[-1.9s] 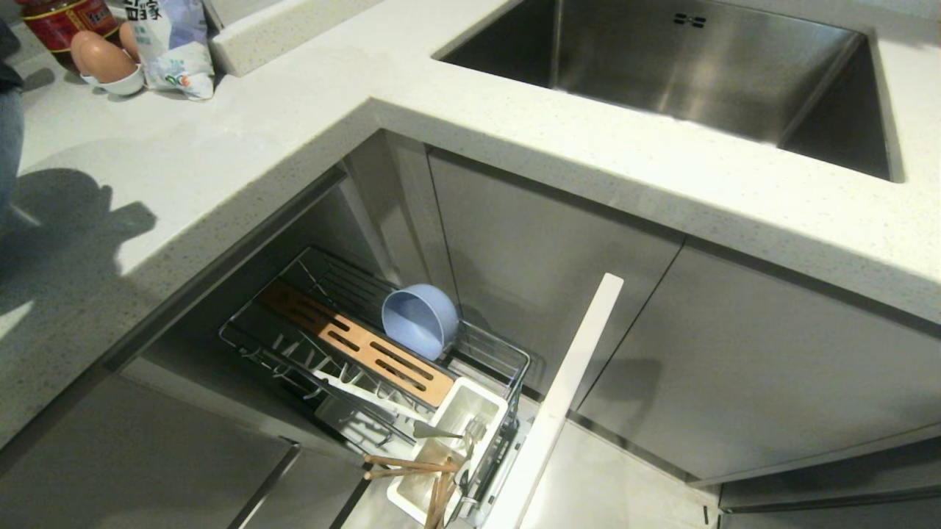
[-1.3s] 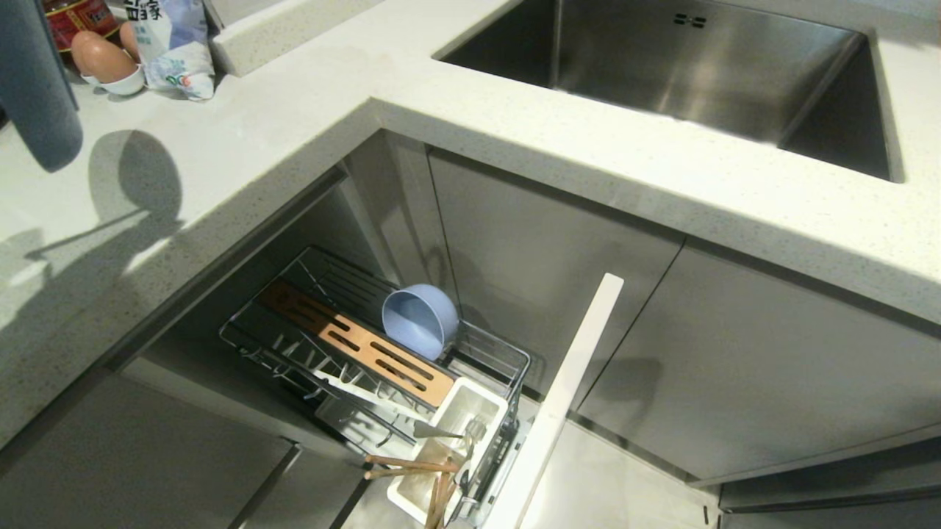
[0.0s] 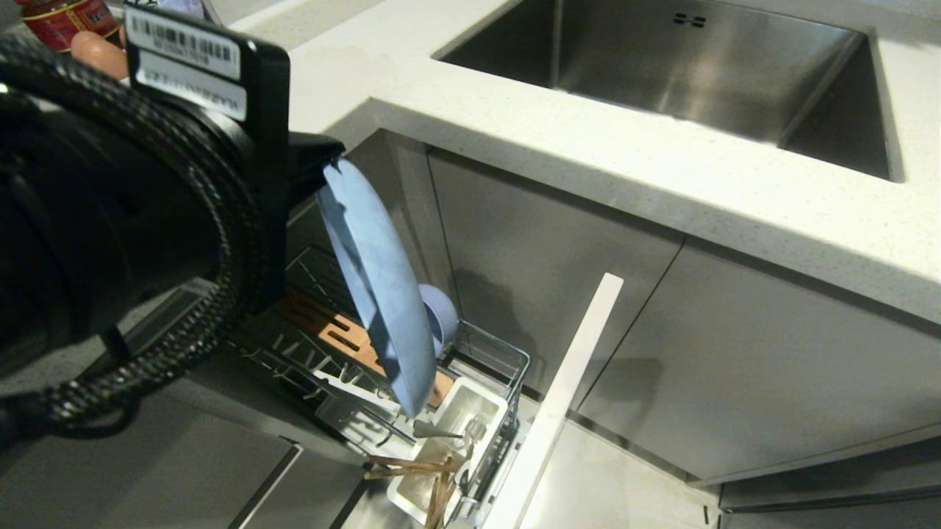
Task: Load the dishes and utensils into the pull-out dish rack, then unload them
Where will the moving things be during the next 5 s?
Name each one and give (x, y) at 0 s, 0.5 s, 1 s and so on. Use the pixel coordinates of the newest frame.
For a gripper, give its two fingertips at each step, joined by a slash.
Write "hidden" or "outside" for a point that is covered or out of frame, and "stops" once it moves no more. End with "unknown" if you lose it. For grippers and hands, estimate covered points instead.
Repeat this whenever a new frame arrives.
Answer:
blue plate: (376, 287) (374, 325) (374, 353) (376, 366) (377, 378) (379, 360) (378, 356) (379, 367) (379, 377) (378, 380) (373, 385)
robot's left gripper: (326, 148)/(326, 145) (322, 230)/(322, 228) (320, 260)/(320, 258) (333, 283)/(334, 281) (339, 290)/(339, 288) (327, 276)/(327, 274) (327, 274)/(327, 272) (328, 290)/(328, 289) (325, 314)/(325, 313) (325, 328)/(325, 326) (323, 336)/(323, 335)

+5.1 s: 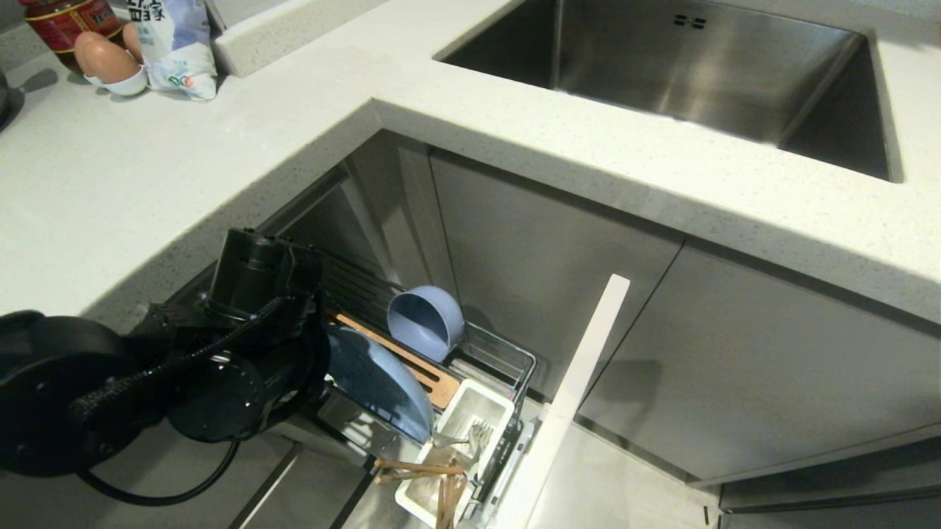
robot's left gripper: (322, 338)/(322, 336) (321, 353)/(326, 322) (310, 363)/(323, 291) (282, 292)/(287, 252) (72, 49)/(71, 46) outside outside outside outside outside outside

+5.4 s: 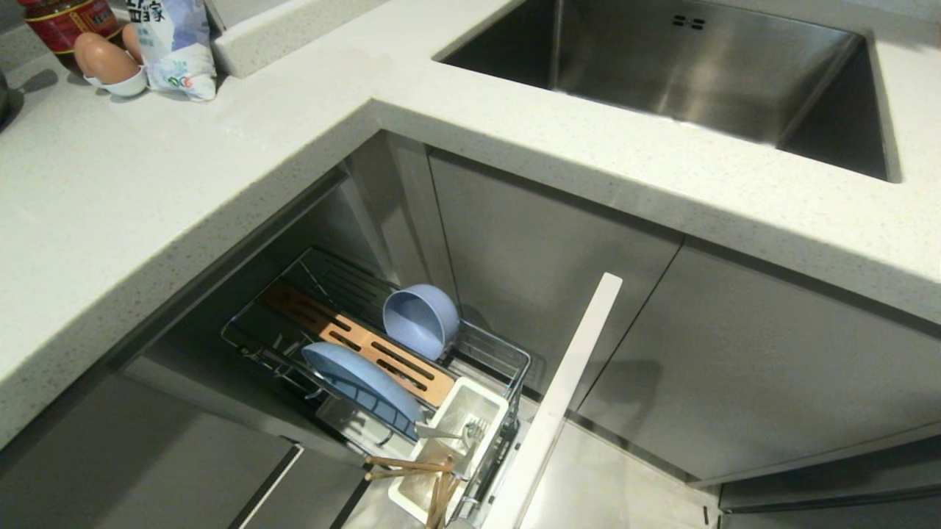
robot's left gripper: outside outside outside outside outside outside outside (200, 168)/(201, 167) (277, 341)/(278, 340) (296, 402)/(297, 401) (313, 415)/(338, 402)

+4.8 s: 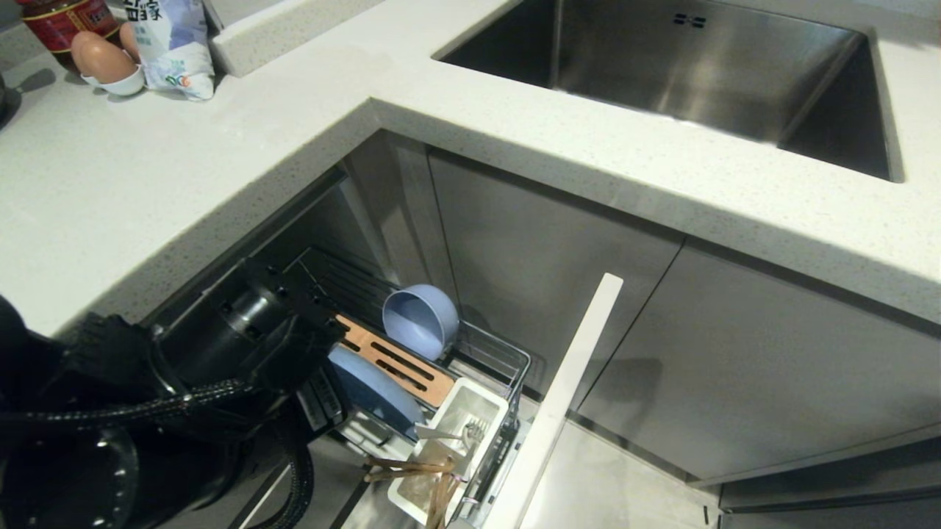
blue plate: (360, 391) (360, 391) (360, 391) (360, 391) (361, 389) (362, 385) (360, 356) (341, 262) (306, 115) (231, 69) (112, 138)
robot's left gripper: (312, 408)/(314, 407) (307, 419)/(364, 389) (331, 403)/(401, 359) (336, 399)/(409, 353) (352, 382)/(391, 359) (368, 372)/(378, 366) (373, 338)/(382, 333) (374, 252)/(383, 246) (317, 46)/(326, 33) outside outside

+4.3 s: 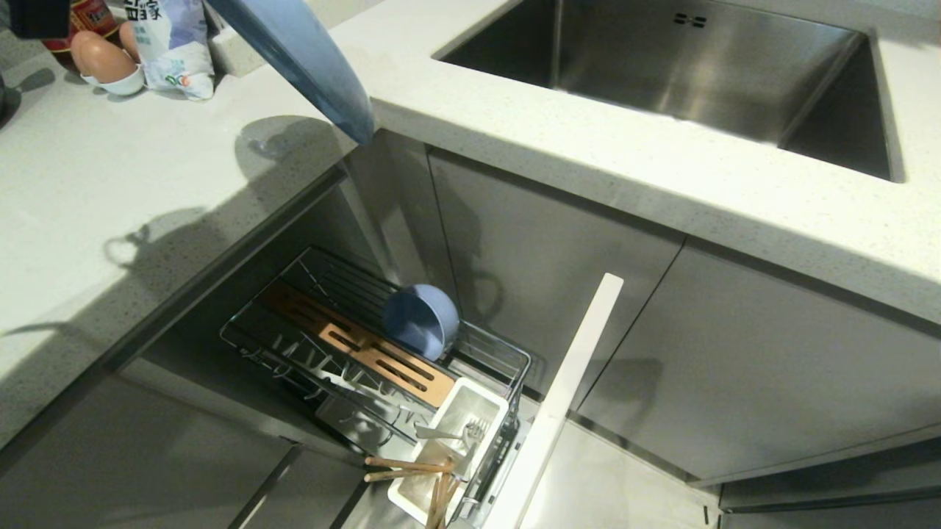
blue plate: (287, 37) (167, 106) (48, 175) hidden hidden hidden hidden hidden hidden hidden hidden
robot's left gripper: outside outside outside outside outside outside outside/(9, 264) outside/(4, 272) outside outside outside

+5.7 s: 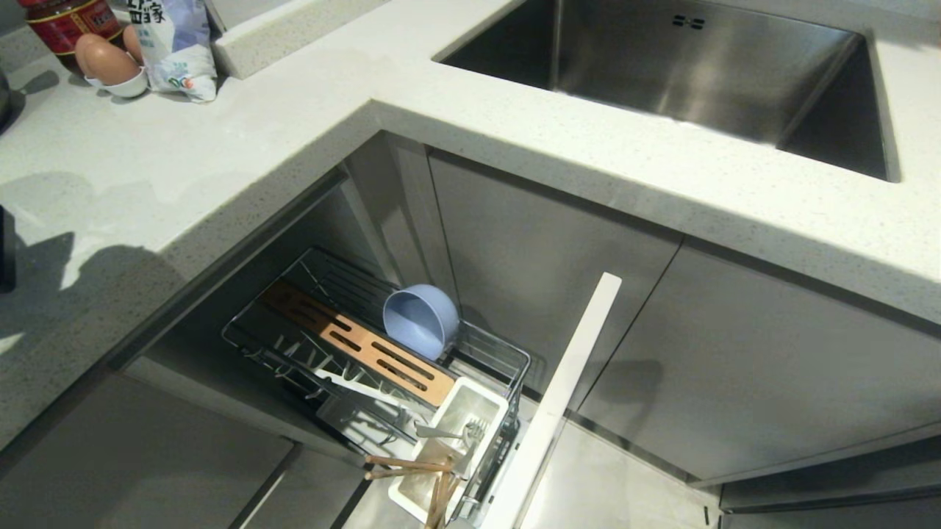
blue plate: hidden (5, 198) (7, 212) (7, 216) (7, 217) hidden (7, 217) stops
robot's left gripper: outside outside/(7, 286) outside/(67, 177) (35, 32)/outside (301, 117)/(302, 115) (390, 272)/(391, 270) (400, 324)/(425, 309) (402, 334)/(453, 301) (412, 325)/(466, 287) (416, 319)/(455, 294) (434, 306)/(436, 305)

